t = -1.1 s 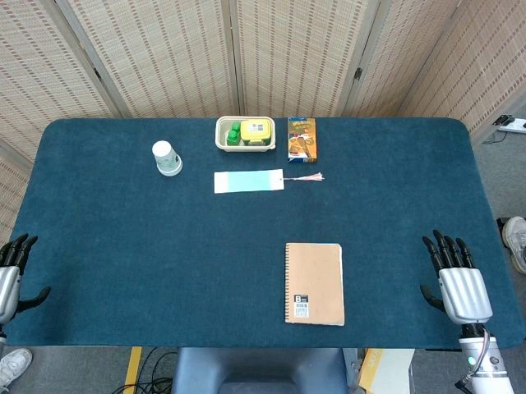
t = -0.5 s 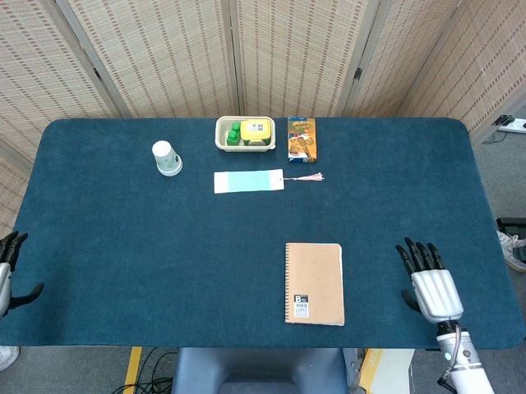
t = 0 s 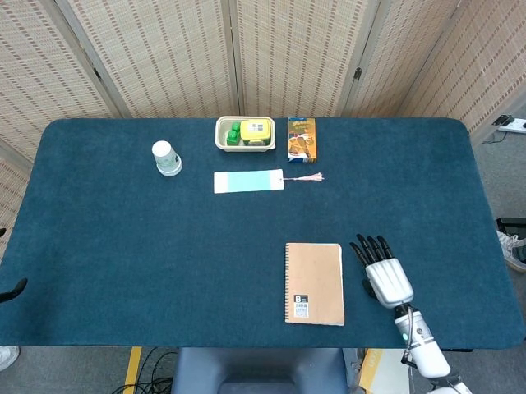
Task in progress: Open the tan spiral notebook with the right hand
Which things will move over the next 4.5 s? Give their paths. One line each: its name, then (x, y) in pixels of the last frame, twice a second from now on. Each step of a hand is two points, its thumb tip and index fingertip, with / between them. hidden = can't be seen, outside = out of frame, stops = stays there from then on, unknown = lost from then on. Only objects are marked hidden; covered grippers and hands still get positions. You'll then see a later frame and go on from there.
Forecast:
tan spiral notebook: (315, 284) (315, 284) (307, 283) (294, 282) (270, 282) (247, 288) (236, 292) stops
left robot hand: (25, 279)/(5, 229) (16, 281)/(0, 232) outside outside outside outside outside outside (15, 288)/(0, 239) (24, 288)/(0, 239)
right robot hand: (364, 281)/(351, 244) (349, 275)/(335, 241) (337, 271)/(322, 237) (323, 268)/(306, 233) (289, 262)/(269, 229) (230, 258)/(204, 227) (216, 255)/(187, 222) (265, 255)/(242, 216) (393, 268)/(391, 221) (431, 277)/(438, 230)

